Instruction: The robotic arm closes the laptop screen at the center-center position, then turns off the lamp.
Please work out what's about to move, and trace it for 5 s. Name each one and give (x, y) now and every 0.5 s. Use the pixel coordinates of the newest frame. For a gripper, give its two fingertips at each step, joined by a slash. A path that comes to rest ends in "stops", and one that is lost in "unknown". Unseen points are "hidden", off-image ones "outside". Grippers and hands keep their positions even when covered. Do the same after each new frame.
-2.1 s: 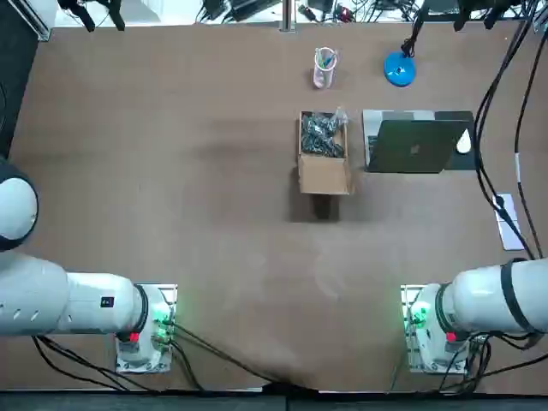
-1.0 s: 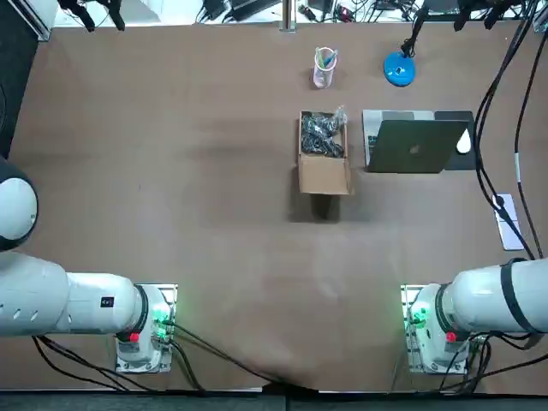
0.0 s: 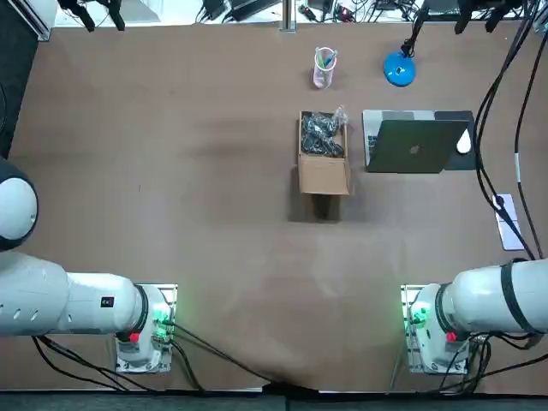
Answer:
right gripper: (457, 33)/(489, 32) (462, 55)/(495, 52) (466, 96)/(494, 93) (466, 120)/(480, 119) (460, 132)/(466, 132) (446, 139)/(452, 139) (438, 140)/(443, 140) (429, 140)/(434, 140) (425, 135)/(430, 135) (423, 128)/(428, 128) (420, 122)/(425, 122)

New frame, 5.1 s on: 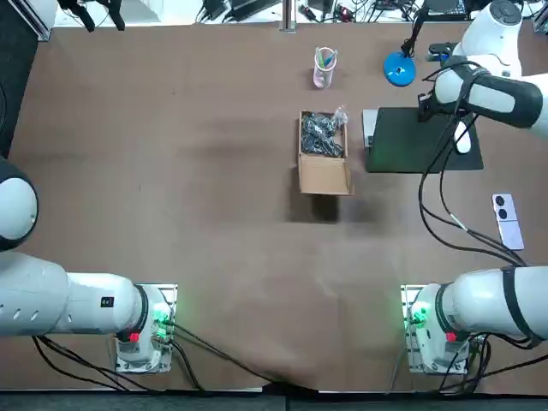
right gripper: (420, 121)/(425, 121) (412, 119)/(418, 119) (407, 118)/(412, 118) (403, 119)/(408, 119) (400, 123)/(405, 123) (398, 124)/(403, 124) (398, 113)/(404, 113) (399, 98)/(404, 98) (400, 83)/(405, 83) (400, 72)/(405, 72) (399, 69)/(404, 69)

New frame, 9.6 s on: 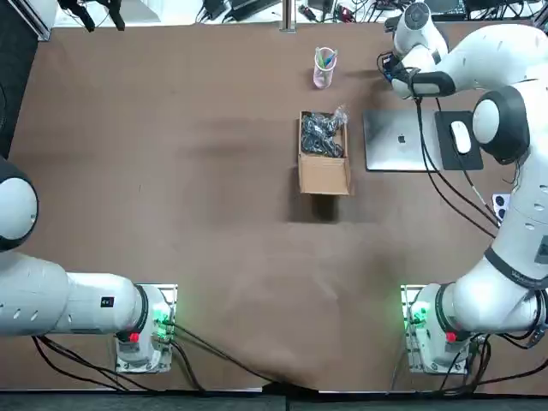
right gripper: (393, 75)/(398, 75) (393, 74)/(398, 74) (394, 74)/(399, 74) (394, 75)/(399, 75) (395, 75)/(400, 75) (394, 71)/(400, 71) (394, 64)/(399, 64) (395, 59)/(400, 59) (399, 57)/(404, 57) (421, 57)/(427, 57) (443, 58)/(449, 58)

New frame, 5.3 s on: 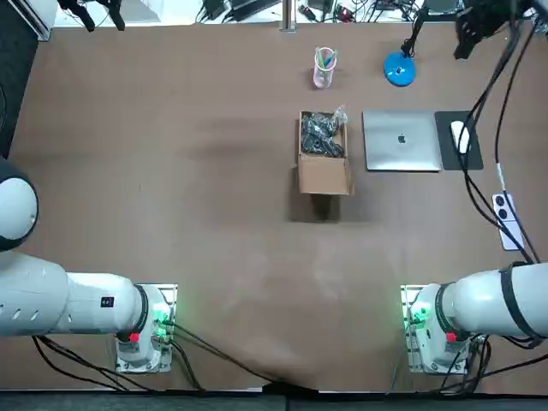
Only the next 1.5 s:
right gripper: (457, 58)/(464, 58) (472, 52)/(479, 52) (467, 47)/(489, 47) (463, 43)/(496, 43)

